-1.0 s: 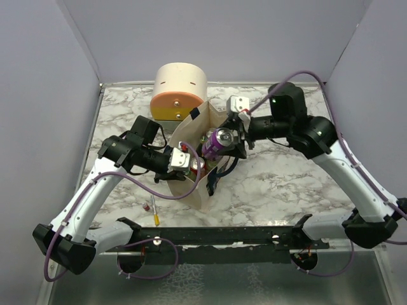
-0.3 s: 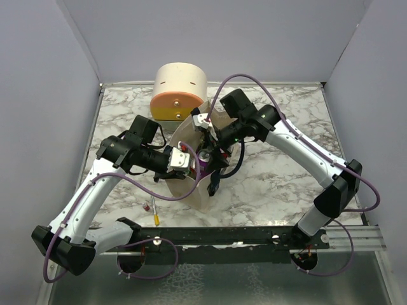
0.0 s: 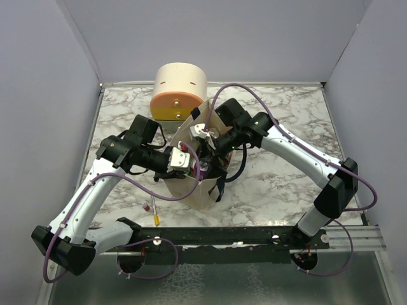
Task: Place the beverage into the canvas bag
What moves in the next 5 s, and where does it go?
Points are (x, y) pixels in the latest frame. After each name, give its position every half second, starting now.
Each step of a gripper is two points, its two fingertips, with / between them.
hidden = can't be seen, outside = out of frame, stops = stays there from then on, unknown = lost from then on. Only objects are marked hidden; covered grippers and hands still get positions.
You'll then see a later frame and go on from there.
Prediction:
purple beverage can: (203, 169) (200, 176) hidden hidden hidden hidden hidden hidden hidden hidden (202, 182)
robot's right gripper: (203, 179)/(198, 165) (199, 187)/(192, 173) (197, 194)/(190, 179) (196, 198)/(189, 184) (197, 200)/(190, 186) (198, 200)/(190, 186) (198, 200)/(190, 184) (199, 201)/(190, 183) (196, 199)/(186, 180) (196, 198)/(186, 178) (197, 180)/(191, 162)

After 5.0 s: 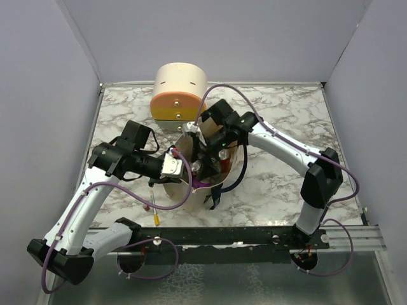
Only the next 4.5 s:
robot's left gripper: (182, 180)/(182, 181) (185, 166)/(184, 173) (163, 109)/(179, 135) (121, 89)/(150, 102) (113, 102)/(144, 111) (103, 111)/(134, 114) (103, 113)/(134, 116) (105, 116)/(135, 121) stops
robot's right gripper: (197, 179)/(191, 162) (222, 122)/(228, 101) (269, 105)/(291, 89) (289, 104)/(316, 89) (295, 117)/(325, 106) (307, 127)/(339, 120) (308, 131)/(341, 122) (305, 135)/(336, 125) (303, 136)/(334, 126) (302, 136)/(332, 126)

